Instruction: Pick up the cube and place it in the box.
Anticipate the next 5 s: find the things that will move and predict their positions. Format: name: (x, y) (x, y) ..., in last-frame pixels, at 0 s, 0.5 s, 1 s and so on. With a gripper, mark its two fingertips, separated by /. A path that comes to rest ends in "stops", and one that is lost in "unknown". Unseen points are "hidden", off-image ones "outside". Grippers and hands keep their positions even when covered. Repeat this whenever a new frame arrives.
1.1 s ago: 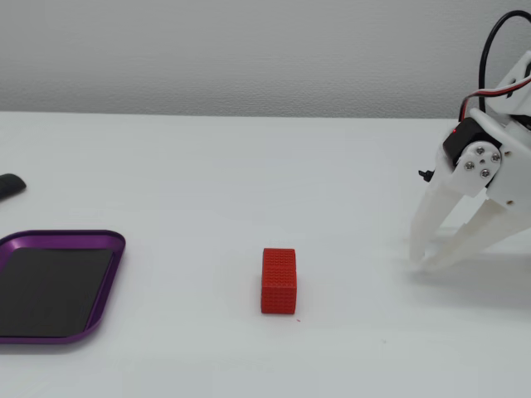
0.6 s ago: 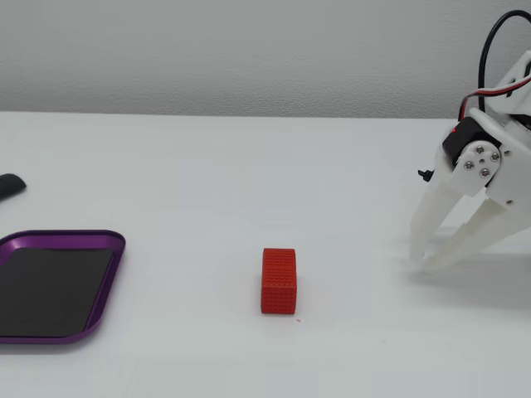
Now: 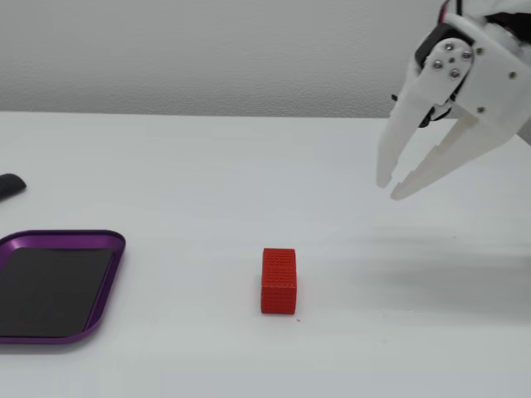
red block: (279, 281) (279, 281) (279, 281) (283, 276) (282, 255) (154, 133) (62, 174) (39, 207) (27, 251) (21, 271) (23, 271)
white robot gripper: (382, 186)/(393, 197) (269, 217)/(339, 230) (226, 273)/(317, 288) (241, 282)/(319, 292) (253, 251)/(305, 261) (126, 123)/(168, 159) (33, 166)/(76, 199) (10, 201)/(54, 227) (19, 206)/(83, 230) (87, 191)/(159, 215) (184, 167)/(253, 193)

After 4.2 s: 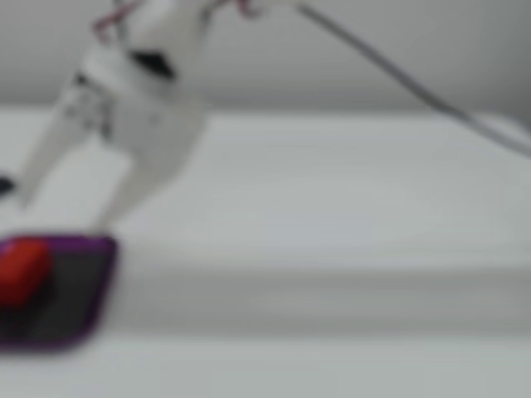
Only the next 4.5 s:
white robot gripper: (22, 207)/(96, 231) (119, 183)/(190, 208) (216, 159)/(284, 185) (313, 134)/(378, 163) (354, 192)/(402, 215) (394, 250)/(426, 267) (411, 266)/(431, 278) (421, 272)/(431, 279) stops

